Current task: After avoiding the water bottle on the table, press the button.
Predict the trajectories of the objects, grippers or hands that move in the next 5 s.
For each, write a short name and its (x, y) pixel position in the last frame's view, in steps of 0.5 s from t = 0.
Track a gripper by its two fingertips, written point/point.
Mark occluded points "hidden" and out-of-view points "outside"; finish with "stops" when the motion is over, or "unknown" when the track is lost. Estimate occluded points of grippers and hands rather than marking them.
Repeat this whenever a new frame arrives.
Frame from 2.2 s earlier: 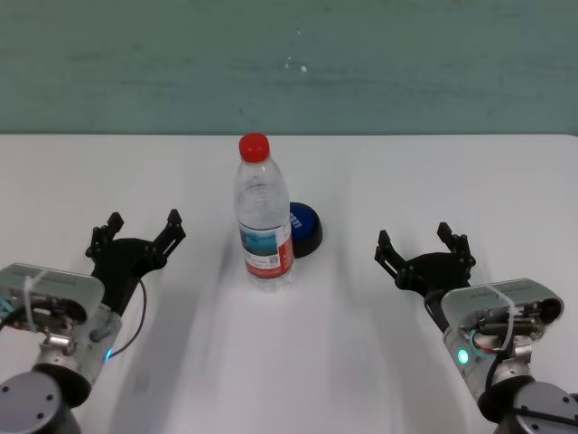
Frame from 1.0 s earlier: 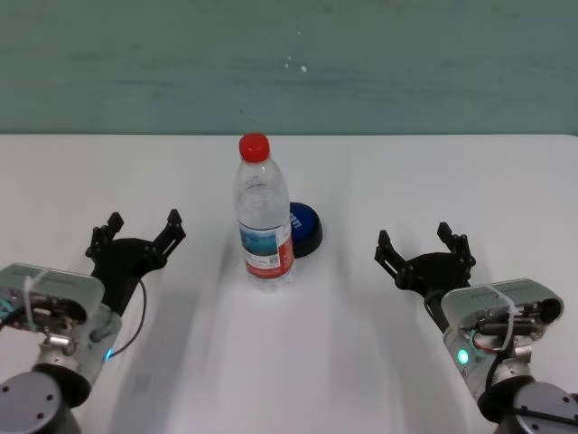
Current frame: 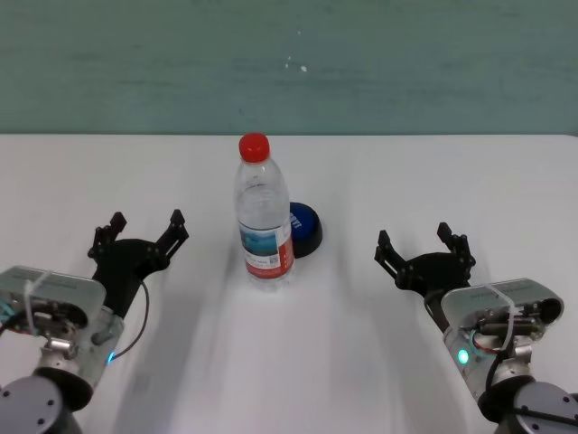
robot's left gripper: (104, 206)/(164, 215) (103, 213)/(163, 223) (97, 219)/(157, 232) (91, 229)/(152, 244) (97, 239)/(158, 257) (111, 240)/(171, 260) (127, 236)/(187, 257) (142, 234)/(201, 256) (154, 233)/(213, 256) (160, 231)/(219, 253) (163, 229)/(221, 252)

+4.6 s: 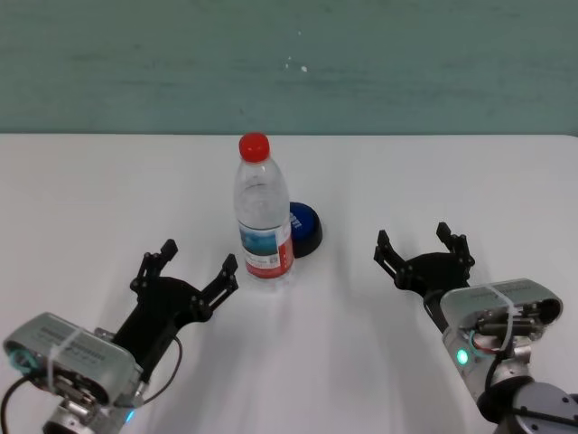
robot's left gripper: (161, 230)/(220, 253) (163, 230)/(222, 252) (161, 229)/(220, 252) (154, 227)/(213, 249) (142, 224)/(202, 245) (129, 223)/(189, 243) (116, 223)/(176, 240) (106, 217)/(167, 233) (104, 208)/(164, 224) (107, 201)/(166, 217) (114, 194)/(172, 211)

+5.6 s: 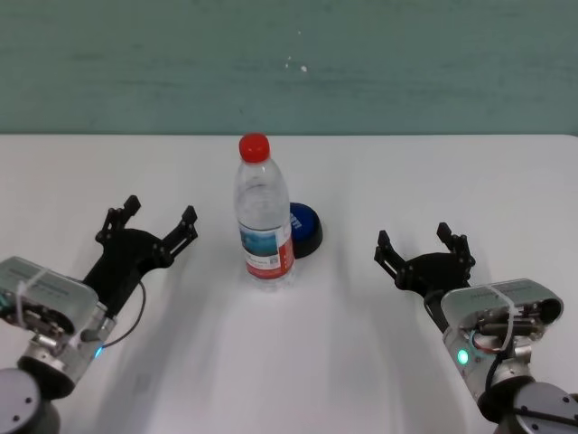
robot's left gripper: (122, 184)/(179, 203) (126, 172)/(182, 191) (127, 159)/(183, 178) (132, 148)/(187, 168) (142, 141)/(196, 162) (150, 134)/(202, 157) (157, 126)/(209, 149) (168, 121)/(220, 145) (173, 121)/(224, 145) (167, 123)/(219, 146) (145, 128)/(197, 147)

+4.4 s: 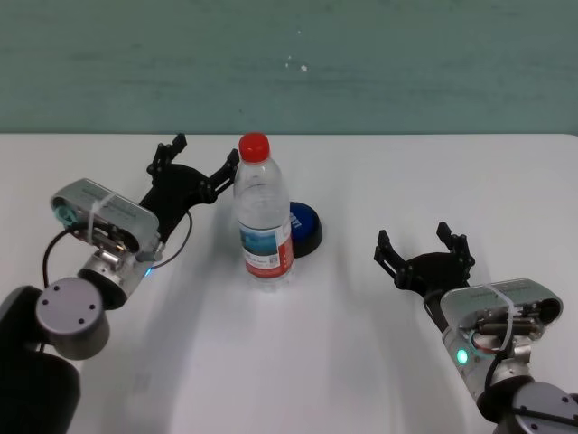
robot's left gripper: (170, 123)/(222, 146) (150, 127)/(203, 147) (121, 134)/(174, 151) (97, 149)/(152, 163) (82, 162)/(138, 175) (76, 171)/(134, 185) (79, 185)/(137, 201) (94, 204)/(152, 223) (109, 220)/(166, 241) (116, 229)/(173, 252) (116, 229)/(173, 252)

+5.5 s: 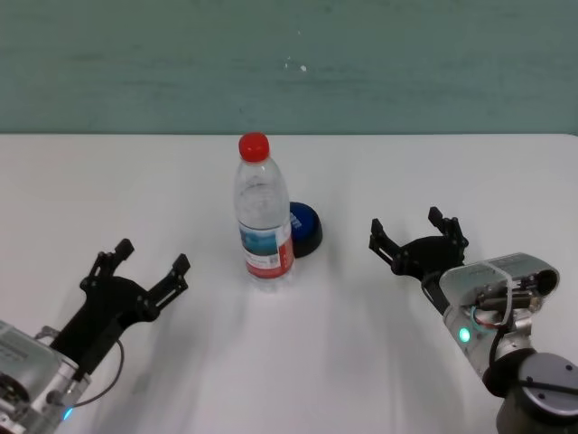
robot's right gripper: (371, 214)/(426, 204) (360, 197)/(413, 184) (348, 183)/(399, 168) (337, 173)/(386, 157) (321, 166)/(368, 149) (303, 169)/(348, 151) (292, 176)/(334, 159) (288, 184)/(329, 167) (287, 191)/(328, 175) (286, 192)/(327, 176) (290, 184)/(332, 168)

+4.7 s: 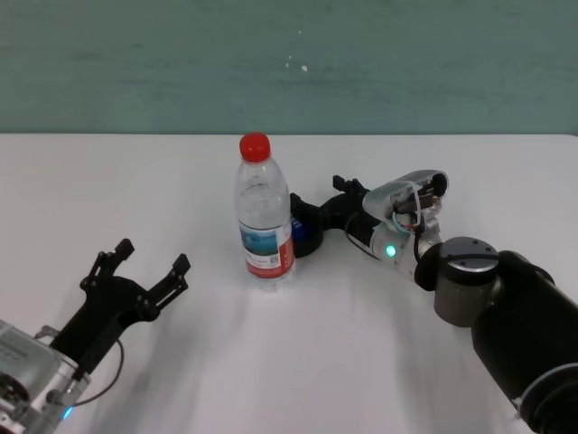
robot's right gripper: (287, 189)/(328, 173) (293, 181)/(335, 164) (301, 173)/(344, 156) (310, 167)/(356, 150) (317, 166)/(364, 149) (320, 173)/(369, 156) (323, 187)/(373, 169) (322, 200)/(373, 181) (320, 212)/(373, 193) (316, 222)/(370, 202) (308, 229)/(362, 208)

